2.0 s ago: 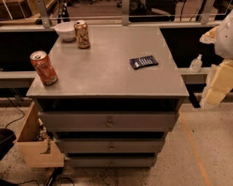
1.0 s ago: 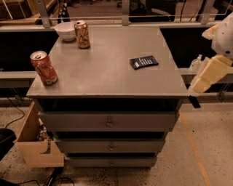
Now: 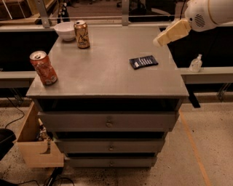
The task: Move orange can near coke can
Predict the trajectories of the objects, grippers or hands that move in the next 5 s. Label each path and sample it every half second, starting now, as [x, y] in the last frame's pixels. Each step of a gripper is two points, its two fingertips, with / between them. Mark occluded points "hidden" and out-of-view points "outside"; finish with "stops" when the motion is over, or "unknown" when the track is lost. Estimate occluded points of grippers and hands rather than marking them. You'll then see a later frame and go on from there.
robot gripper: [156, 43]/[188, 4] [142, 41]/[174, 7] [129, 40]/[159, 9] [112, 39]/[142, 12] [100, 40]/[127, 16] [91, 42]/[117, 19] [84, 43]/[107, 21] [82, 42]/[103, 22] [83, 41]/[104, 24] [79, 38]/[102, 21] [74, 35]/[99, 18]

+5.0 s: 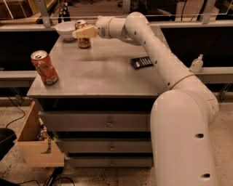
robot gripper: [74, 35]/[99, 18] [70, 33]/[95, 16] [70, 33]/[96, 16] [73, 34]/[98, 15] [73, 34]/[96, 16] [71, 33]/[94, 18] [70, 33]/[92, 19] [70, 32]/[90, 20] [72, 31]/[86, 22] [73, 30]/[82, 24] [72, 30]/[81, 24]

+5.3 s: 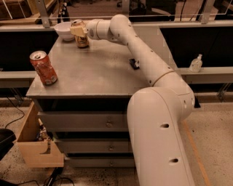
orange can: [80, 34] [80, 34] [87, 29] [93, 24] [97, 21] [100, 22] [100, 24] [97, 28] [91, 34] [84, 39] [78, 47]
robot gripper: [71, 31]/[81, 25] [71, 31]/[81, 25] [77, 27]/[87, 20] [82, 22]/[92, 14] [86, 19]/[95, 11] [88, 19]/[98, 12] [89, 20]/[99, 13] [86, 24]/[96, 17] [80, 30]/[91, 22] [72, 35]/[83, 26] [65, 43]/[77, 34]

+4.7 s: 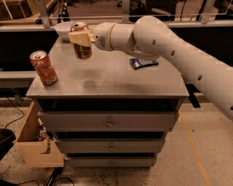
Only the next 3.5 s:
orange can: [82, 41] [77, 51] [75, 62] [72, 70] [70, 72] [69, 73] [67, 74] [66, 77]
robot gripper: [70, 37]/[81, 28] [65, 47]/[77, 38] [63, 60]/[75, 49] [60, 69]/[73, 56] [59, 71]/[72, 58] [58, 72]/[71, 58] [54, 74]/[71, 58] [52, 82]/[72, 56]

